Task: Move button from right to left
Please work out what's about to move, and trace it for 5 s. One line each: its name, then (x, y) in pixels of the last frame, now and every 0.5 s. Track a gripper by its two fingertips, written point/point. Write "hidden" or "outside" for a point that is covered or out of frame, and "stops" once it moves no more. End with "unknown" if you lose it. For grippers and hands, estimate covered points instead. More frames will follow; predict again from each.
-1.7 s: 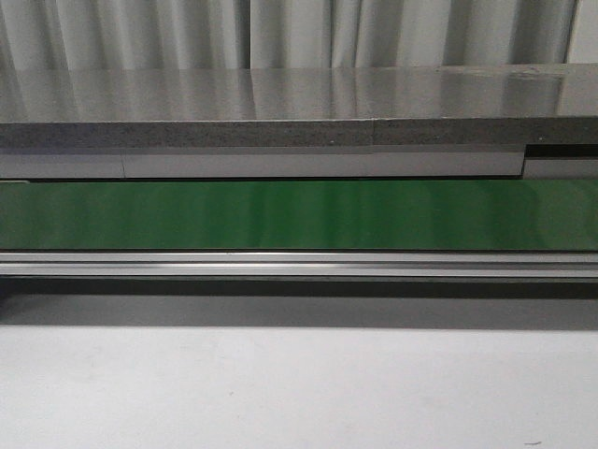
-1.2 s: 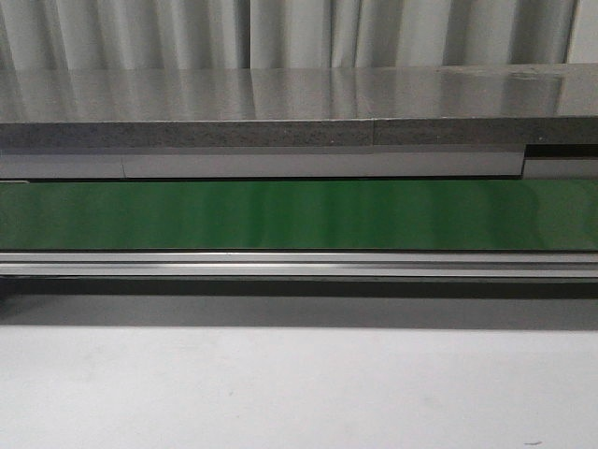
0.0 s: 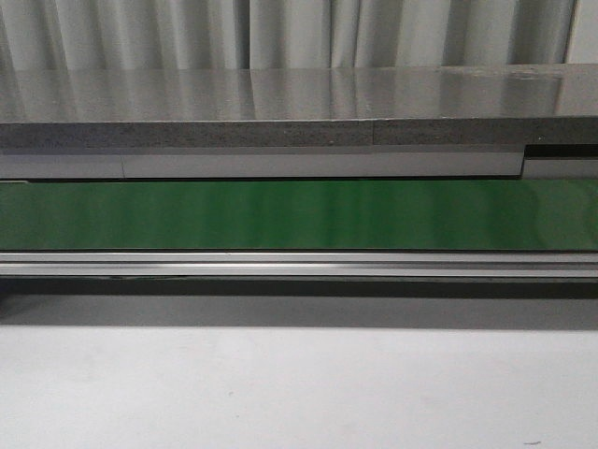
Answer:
black push button with yellow cap: hidden hidden hidden hidden hidden (593, 195) (565, 199) (523, 200) (478, 200) (433, 200) (390, 200)

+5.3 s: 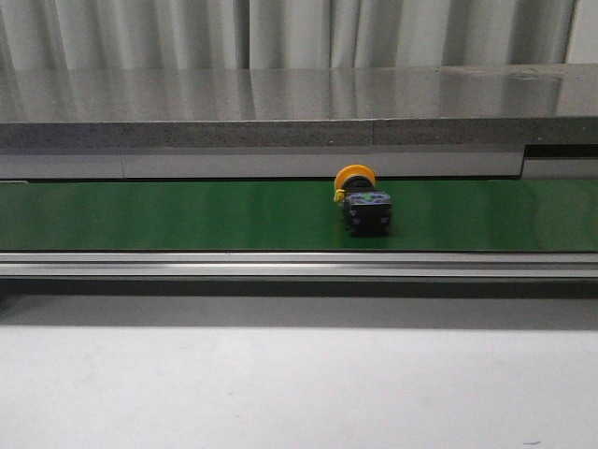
black push button with yellow cap: (363, 200) (319, 201) (275, 201) (232, 201) (191, 201) (164, 195) (145, 184) (19, 109) hidden hidden hidden
black gripper: outside outside outside (40, 130)/(144, 111) (113, 183)/(209, 172) (118, 203)/(197, 199) (108, 206)/(160, 209) (0, 137)/(27, 138) outside outside outside

